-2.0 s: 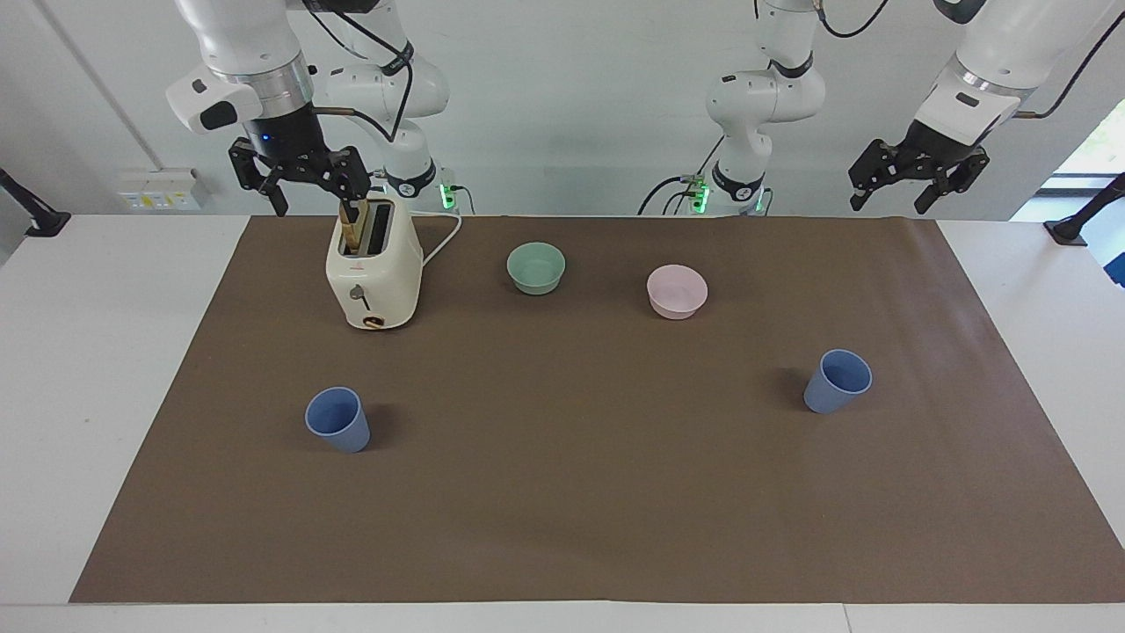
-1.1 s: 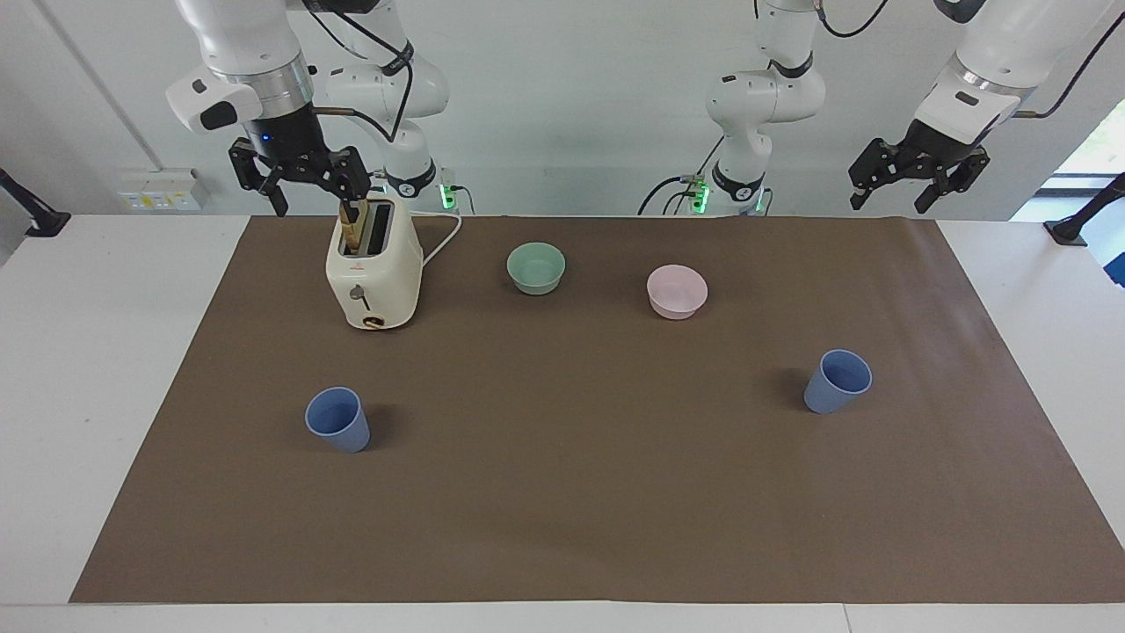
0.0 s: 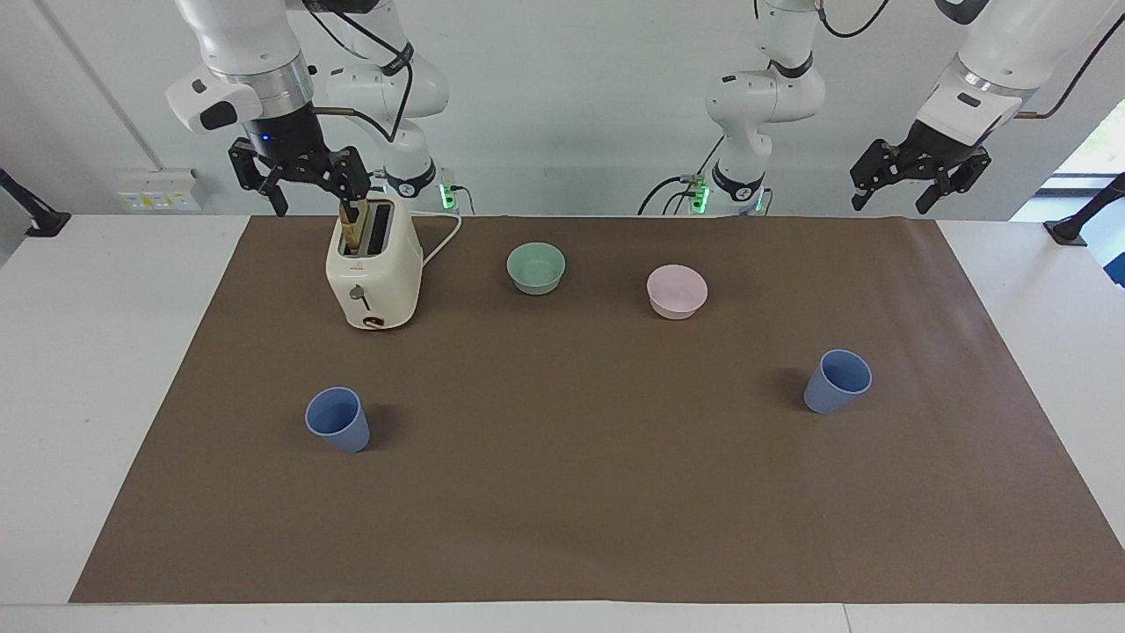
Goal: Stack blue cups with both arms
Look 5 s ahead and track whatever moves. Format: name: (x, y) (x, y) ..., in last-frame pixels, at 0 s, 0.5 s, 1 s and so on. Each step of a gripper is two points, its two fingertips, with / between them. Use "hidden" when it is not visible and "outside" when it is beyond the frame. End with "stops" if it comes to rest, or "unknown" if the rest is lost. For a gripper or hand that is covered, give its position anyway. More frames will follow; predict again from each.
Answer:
blue cup: (837, 382) (837, 382) (837, 382) (837, 382) (837, 382) (837, 382) (839, 372) (797, 354) (694, 348) (624, 356) (615, 359)
robot's left gripper: (861, 206)/(920, 208) (861, 211)/(921, 213) (876, 268)/(930, 266) (873, 333)/(921, 326) (849, 368)/(891, 358) (844, 372)/(869, 366) (858, 371)/(861, 371) (830, 342)/(832, 342) (708, 339)/(710, 338) (634, 354)/(636, 353) (625, 356)/(627, 355)

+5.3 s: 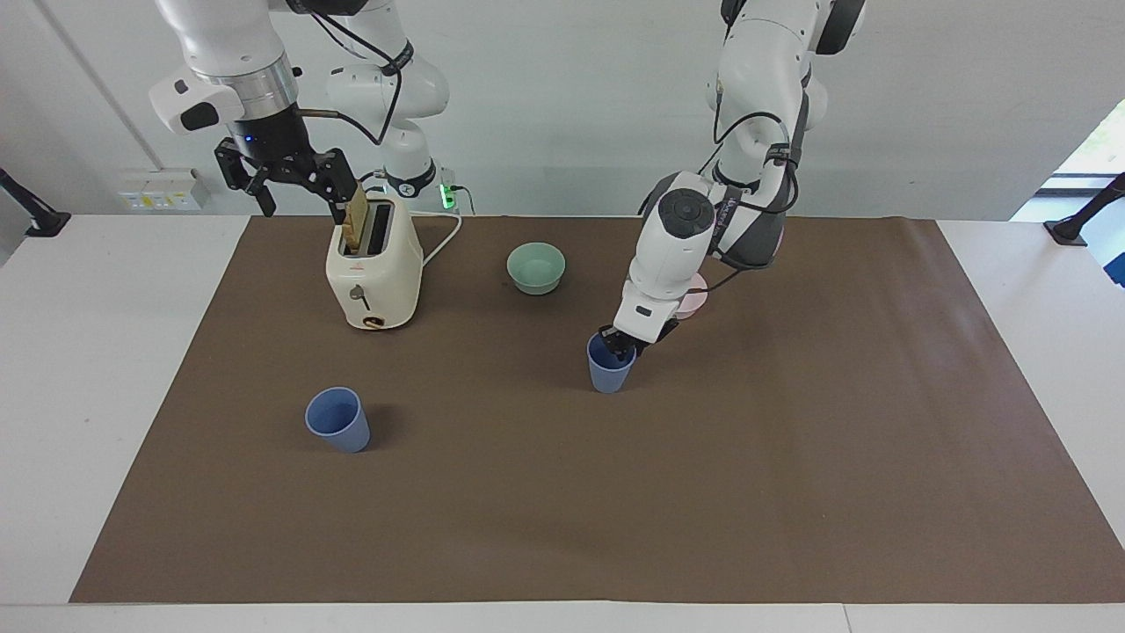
blue cup: (337, 418) (337, 418) (337, 418) (337, 418) (337, 418) (337, 418) (337, 418) (337, 418) (337, 419) (335, 419) (370, 375)
robot's left gripper: (620, 360)/(635, 355) (644, 364)/(689, 350) (755, 324)/(806, 316) (834, 287)/(889, 287) (878, 235)/(939, 239) (883, 210)/(945, 213) (874, 211)/(935, 212) (840, 214)/(901, 217) (849, 212)/(908, 215) stops
robot's right gripper: (274, 213)/(339, 220) (273, 213)/(339, 220) (273, 213)/(338, 220) (264, 239)/(330, 245) (260, 325)/(324, 329) (263, 387)/(322, 392) (281, 407)/(335, 412) (288, 408)/(336, 412) (300, 413)/(325, 415) (307, 414)/(310, 415) (340, 369)/(343, 369)

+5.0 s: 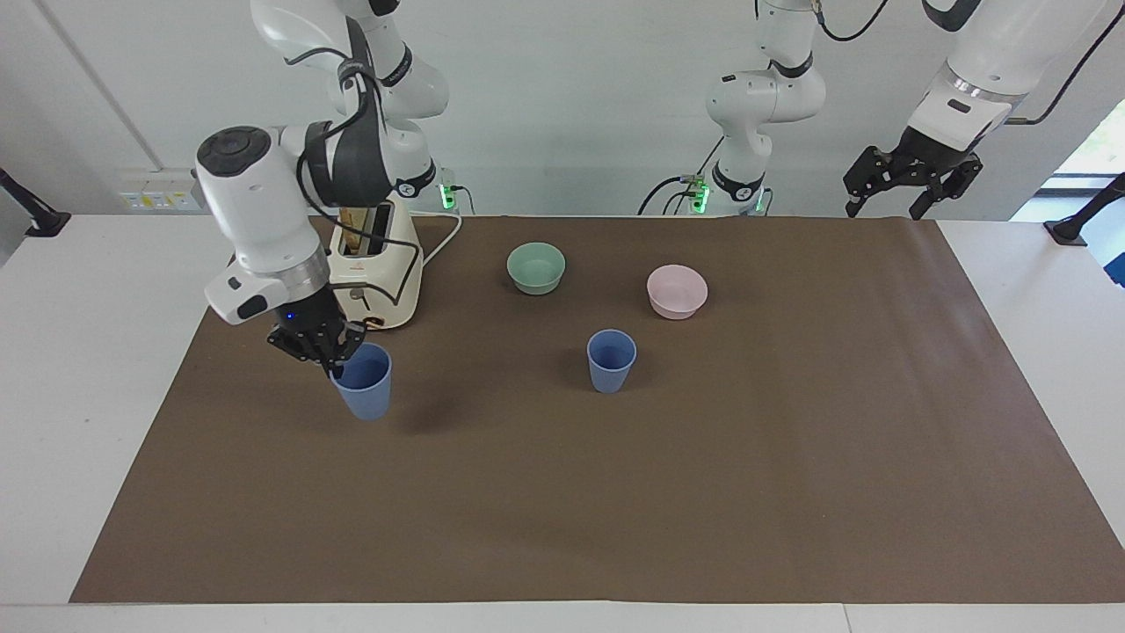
blue cup: (362, 382) (468, 329) (566, 315) (602, 321) (613, 325) (615, 330) (612, 343) (612, 353) stops
robot's right gripper: (332, 376)/(335, 376) (449, 310)/(452, 310) (547, 307)/(550, 307) (585, 318)/(588, 318) (587, 320)/(590, 320) (589, 326)/(592, 326) (586, 338)/(589, 338) (575, 339)/(599, 337) (508, 306)/(566, 305) (384, 261)/(443, 268) (327, 233)/(390, 241)

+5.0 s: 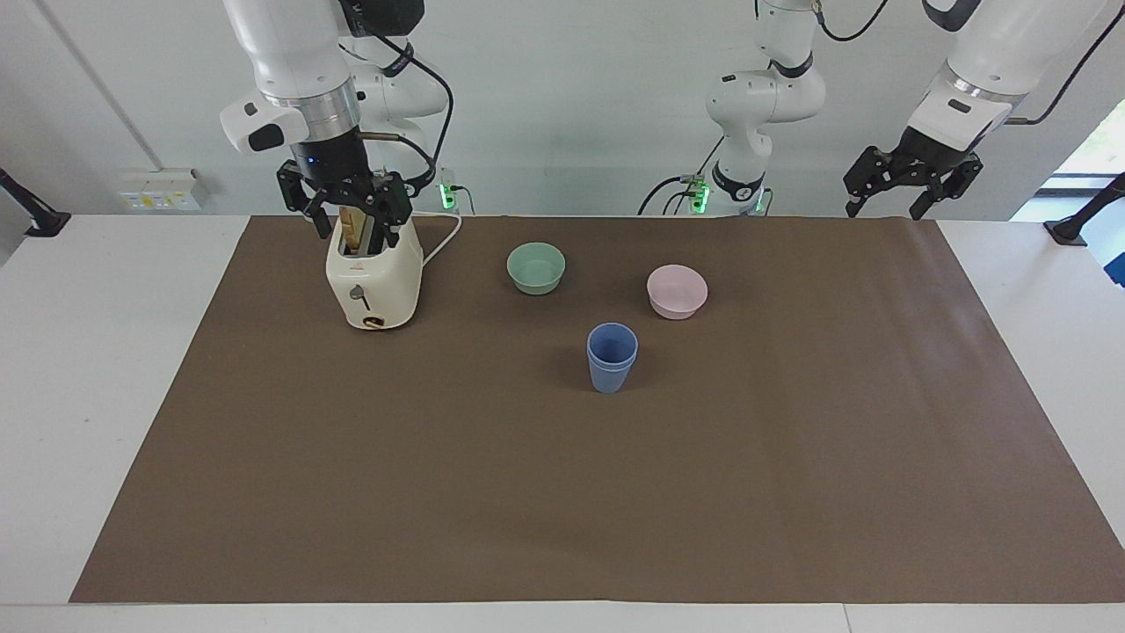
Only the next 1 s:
robot's right gripper: (330, 235)/(392, 244) (300, 224)/(363, 233) (295, 207)/(359, 215)

